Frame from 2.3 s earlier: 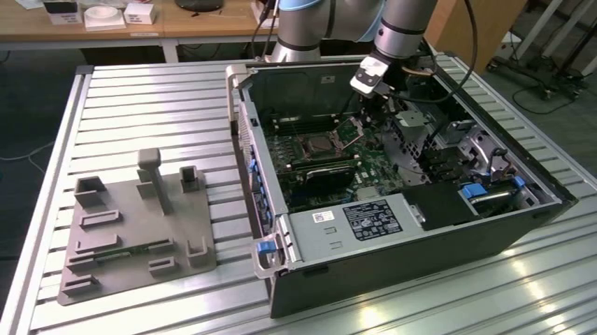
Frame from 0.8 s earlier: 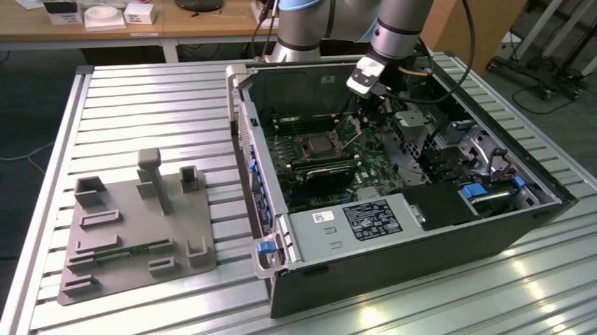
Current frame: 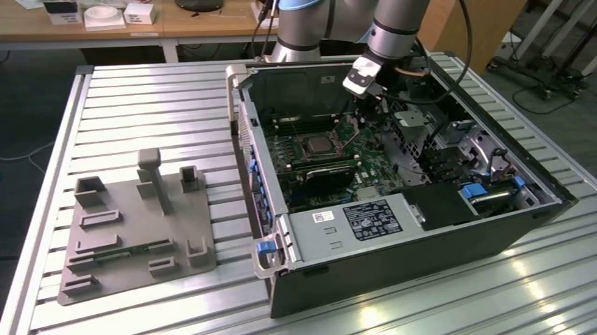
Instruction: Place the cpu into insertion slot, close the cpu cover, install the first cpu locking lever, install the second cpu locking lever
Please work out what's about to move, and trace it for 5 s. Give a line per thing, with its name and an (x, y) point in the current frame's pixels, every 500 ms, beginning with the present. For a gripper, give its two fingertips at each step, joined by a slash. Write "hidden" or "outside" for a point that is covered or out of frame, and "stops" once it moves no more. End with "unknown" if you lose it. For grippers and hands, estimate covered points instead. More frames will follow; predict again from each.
gripper: (359, 130)/(359, 130) (356, 131)/(356, 131) (355, 131)/(355, 131) (354, 131)/(354, 131) (353, 131)/(353, 131) (352, 131)/(352, 131) (351, 131)/(351, 131) (351, 131)/(351, 131) (350, 131)/(350, 131) stops

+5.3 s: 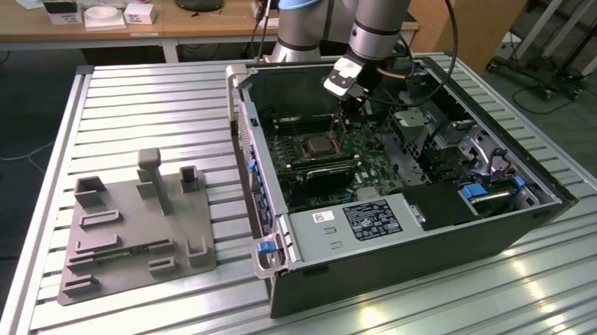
metal CPU socket cover: (337, 129) (327, 135) (321, 143) stops
gripper: (345, 132)/(345, 132) (344, 132)/(344, 132) (342, 132)/(342, 132) (341, 133)/(341, 133) (339, 133)/(338, 133) (334, 134)/(334, 134) (328, 135)/(328, 135) (325, 136)/(325, 136) stops

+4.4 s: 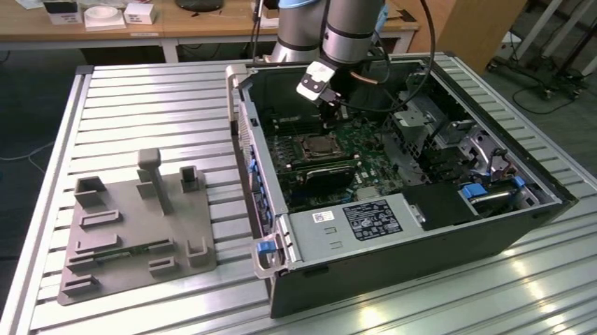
gripper: (324, 136)/(324, 136) (323, 137)/(323, 137) (321, 138)/(321, 138) (315, 140)/(315, 140) (310, 143)/(310, 143) stops

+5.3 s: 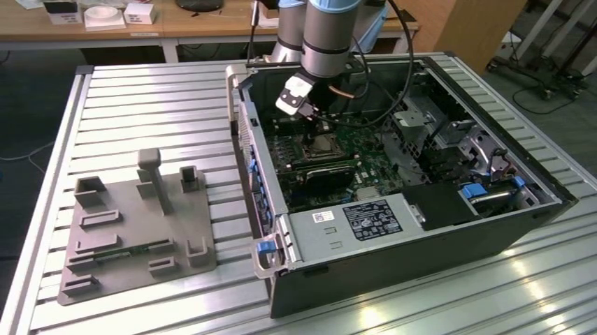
gripper: (310, 145)/(310, 145) (311, 145)/(311, 145) (313, 145)/(313, 145) (316, 145)/(316, 145) (319, 144)/(319, 144) (319, 144)/(319, 144) (319, 144)/(319, 144) (319, 144)/(319, 144) (320, 142)/(320, 142) (320, 139)/(320, 139) (321, 137)/(321, 137)

